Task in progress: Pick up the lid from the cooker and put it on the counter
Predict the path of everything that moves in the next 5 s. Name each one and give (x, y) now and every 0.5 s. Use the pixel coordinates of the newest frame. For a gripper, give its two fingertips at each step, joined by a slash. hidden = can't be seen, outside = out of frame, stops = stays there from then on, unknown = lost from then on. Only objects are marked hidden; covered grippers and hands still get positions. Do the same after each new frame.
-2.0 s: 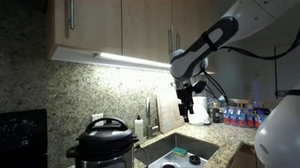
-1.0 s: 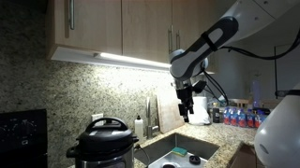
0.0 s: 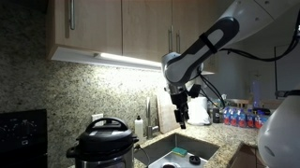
gripper: (188, 119)/(184, 128) (181, 122)/(178, 135) (163, 109)/(159, 123) (140, 117)/(128, 133) (133, 115)/(120, 132) (129, 110)/(116, 127) (120, 110)/(107, 127) (117, 107)/(106, 124) (118, 105)/(108, 122) (119, 104)/(110, 120) (114, 110)/(110, 120)

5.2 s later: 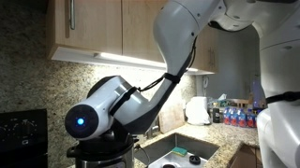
black cooker lid: (106, 138) (106, 138) (106, 138) (107, 137) (108, 137) (108, 135) (108, 134) (107, 135) (105, 132) (104, 133) (101, 131)
gripper: (112, 113)/(110, 119) (111, 116)/(110, 119) (111, 116)/(110, 119) (112, 116)/(112, 119) (114, 116)/(113, 119) (115, 114)/(114, 118) (116, 114)/(115, 117) (114, 115)/(113, 118) (111, 111)/(110, 114) (111, 112)/(110, 115) (102, 108)/(102, 111)

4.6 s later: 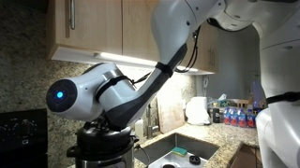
black cooker lid: (104, 133) (100, 130) (103, 127) (105, 128) (113, 134) (119, 127) (125, 118) (133, 118) (147, 114) (161, 108) (174, 101)
gripper: (110, 113)/(109, 116) (102, 107)/(101, 110) (108, 106)/(107, 109) (109, 107)/(109, 110) (119, 118)/(119, 119) (123, 113)/(123, 114) (128, 107)/(128, 108) (135, 111)/(135, 112) (149, 105)/(149, 106) (163, 99)/(163, 100) (176, 92)/(176, 93)

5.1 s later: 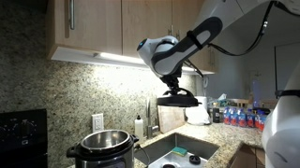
black cooker lid: (177, 99) (190, 95) (197, 91) (193, 94) (193, 95) (195, 97) (198, 98) (204, 96) (208, 97) (213, 99) (219, 100)
gripper: (180, 91)/(179, 92) (193, 88)/(193, 89) (200, 83)/(199, 84) (196, 84)/(196, 85) (197, 86)/(196, 87) (198, 90)/(198, 91) (201, 91)/(200, 92) (205, 89)/(205, 89) (212, 89)/(212, 90) (219, 91)/(219, 91) (225, 91)/(224, 92)

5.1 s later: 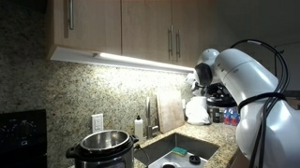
black cooker lid: (220, 100) (222, 106) (222, 108) (221, 111) (220, 119) (221, 122) (219, 125) (218, 127) (218, 129) (218, 130) (218, 131)
gripper: (225, 93)/(225, 94) (225, 98)/(225, 99) (224, 101)/(224, 102) (224, 103)/(223, 104) (223, 110)/(223, 111) (224, 113)/(223, 114) (223, 117)/(222, 117) (222, 118)/(222, 119) (222, 120)/(222, 120) (222, 122)/(221, 123) (221, 123)/(220, 124)

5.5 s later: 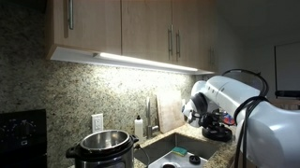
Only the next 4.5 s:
gripper: (220, 124)/(220, 125) (220, 124)/(220, 125) (221, 122)/(220, 125) (222, 119)/(218, 126) (220, 117)/(216, 126) (212, 116)/(209, 126) (208, 114)/(206, 123) (207, 119)/(206, 129) (208, 128)/(209, 137) (212, 136)/(210, 144)

